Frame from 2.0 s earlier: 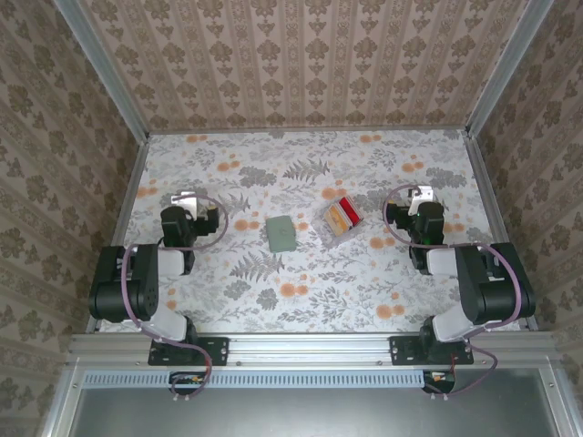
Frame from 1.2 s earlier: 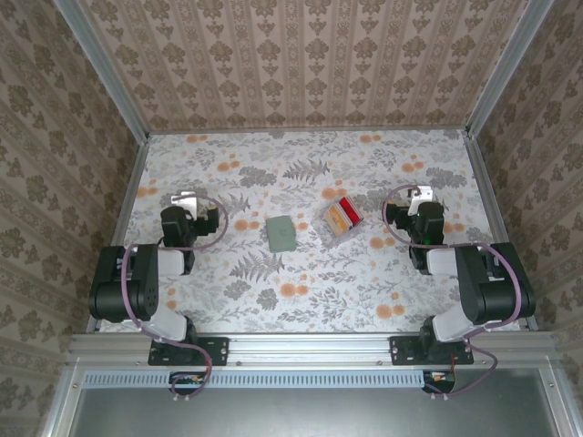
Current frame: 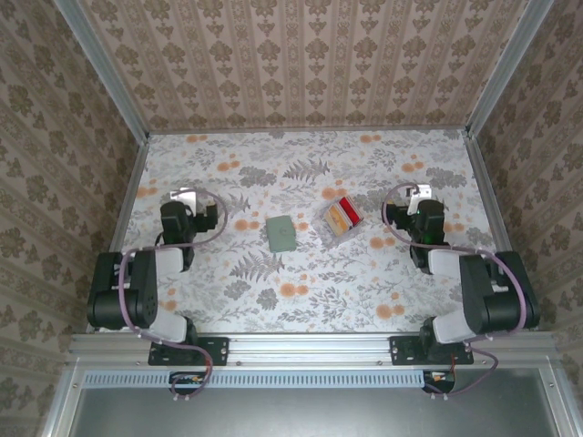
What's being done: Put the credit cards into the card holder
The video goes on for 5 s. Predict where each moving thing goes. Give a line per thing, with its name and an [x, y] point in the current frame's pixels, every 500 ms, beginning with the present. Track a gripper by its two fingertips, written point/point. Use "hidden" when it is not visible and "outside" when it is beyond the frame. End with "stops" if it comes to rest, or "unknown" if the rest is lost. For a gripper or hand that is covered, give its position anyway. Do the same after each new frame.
robot's left gripper: [178, 206]/[209, 205] [174, 184]/[205, 178] [236, 202]/[263, 203] [252, 205]/[278, 207] [248, 207]/[275, 209] [232, 213]/[258, 210] [224, 214]/[250, 208] [222, 214]/[249, 207] [223, 214]/[249, 207] [224, 214]/[249, 207] [229, 214]/[249, 203]
robot's right gripper: [389, 202]/[420, 202] [385, 167]/[414, 173] [314, 202]/[340, 200] [281, 201]/[308, 196] [287, 211]/[309, 206] [279, 224]/[294, 217] [279, 229]/[292, 223] [278, 233]/[290, 226] [284, 227]/[286, 226] [287, 227]/[287, 227] [290, 225]/[291, 224]

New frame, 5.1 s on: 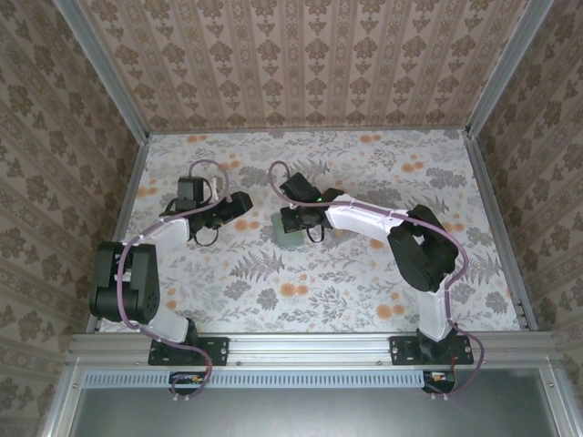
green card holder: [288, 229] [285, 224] [284, 213] [278, 212] [272, 213] [271, 211] [278, 220] [285, 229] [288, 232] [292, 241] [290, 239]
robot's left gripper: [232, 214]/[250, 204] [258, 220]/[273, 210] [267, 220]/[278, 211] [273, 212]/[273, 212] [261, 213]/[261, 213] [263, 212]/[263, 212] [262, 210]/[262, 209] [256, 229]/[264, 220] [257, 233]/[266, 224] [260, 236]/[269, 226] [266, 238]/[276, 230]
robot's right gripper: [290, 221]/[290, 221] [288, 217]/[288, 217] [285, 205]/[286, 205] [286, 206]/[287, 206] [296, 209]/[300, 209] [285, 213]/[295, 215] [288, 212]/[289, 213] [291, 220]/[292, 220] [294, 222]/[296, 222] [323, 241]/[324, 241] [317, 237]/[318, 237]

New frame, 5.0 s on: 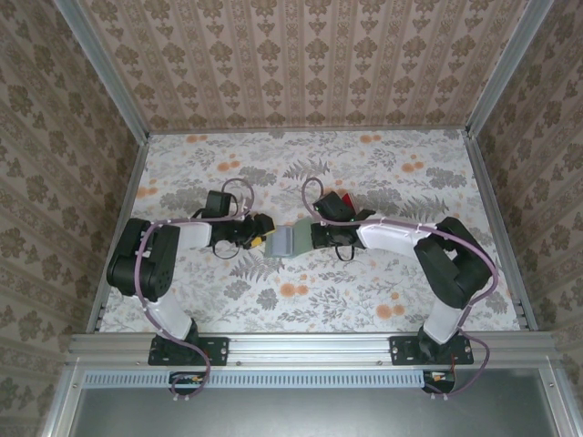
robot's left gripper: [266, 238]/[276, 230] [266, 237]/[275, 228] [275, 229]/[283, 221] [279, 228]/[280, 227] [278, 229]/[278, 229] [275, 229]/[275, 229] [274, 229]/[275, 229] [278, 228]/[278, 228] [278, 227]/[278, 227] [278, 227]/[278, 227] [263, 232]/[272, 226]
robot's right gripper: [317, 237]/[318, 237] [319, 233]/[321, 232] [319, 233]/[321, 232] [319, 233]/[321, 233] [318, 235]/[323, 234] [315, 235]/[326, 233] [307, 234]/[320, 232] [287, 244]/[304, 239] [284, 239]/[301, 235] [287, 239]/[298, 236] [307, 241]/[312, 241]

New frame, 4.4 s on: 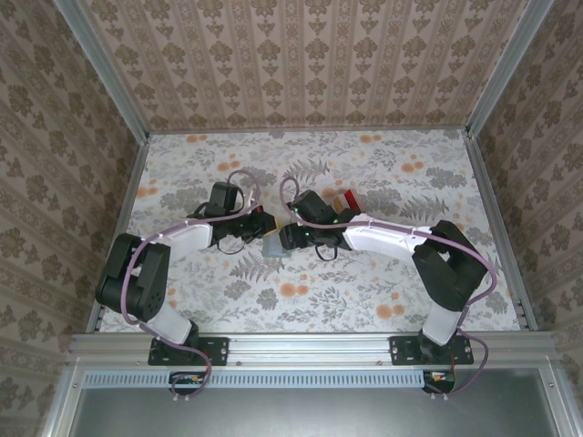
robot's left gripper: [278, 227]/[278, 227] [269, 230]/[276, 225] [252, 241]/[262, 233] [266, 245]/[272, 239] [269, 237]/[270, 237] [260, 237]/[260, 237] stops
robot's right gripper: [285, 238]/[299, 234] [303, 240]/[308, 239] [308, 243]/[313, 242] [307, 242]/[313, 242] [303, 242]/[312, 242] [295, 233]/[308, 232] [272, 245]/[287, 245] [264, 243]/[282, 242] [268, 242]/[282, 240] [269, 240]/[280, 239] [282, 241]/[293, 240]

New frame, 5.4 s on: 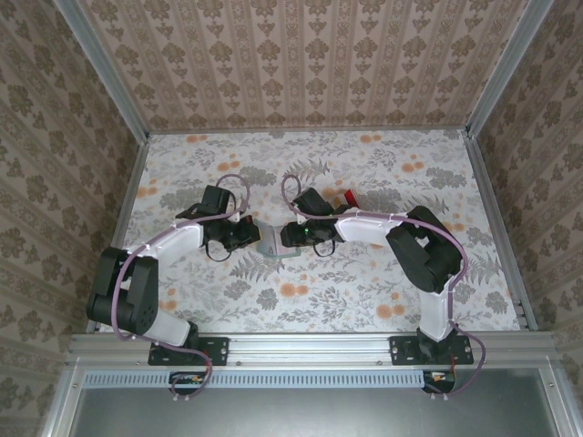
robot's left gripper: [259, 238]/[259, 238] [253, 246]/[259, 243] [238, 248]/[247, 243] [252, 242]/[257, 239] [256, 247]/[259, 245] stops
robot's right gripper: [285, 240]/[296, 238] [288, 240]/[299, 238] [290, 239]/[301, 237] [290, 238]/[301, 237] [287, 239]/[298, 238] [284, 240]/[294, 238] [287, 240]/[297, 238] [286, 240]/[296, 239] [278, 240]/[288, 238] [270, 240]/[280, 238] [266, 239]/[275, 238]

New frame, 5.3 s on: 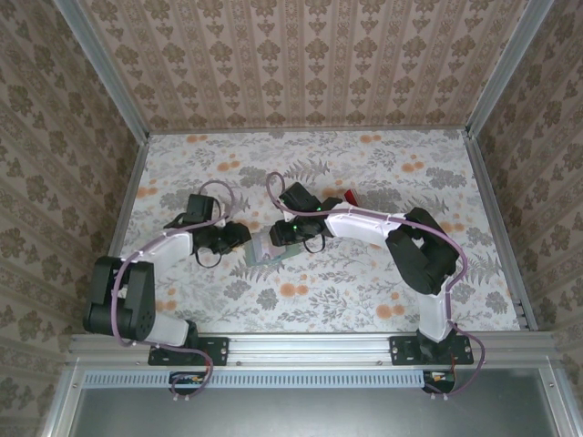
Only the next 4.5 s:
robot's left gripper: [244, 242]/[250, 238] [244, 254]/[251, 249] [246, 253]/[254, 247] [250, 250]/[259, 244] [256, 246]/[262, 240] [257, 239]/[259, 238] [239, 250]/[251, 243] [253, 247]/[253, 247] [253, 235]/[253, 235] [252, 238]/[252, 238]

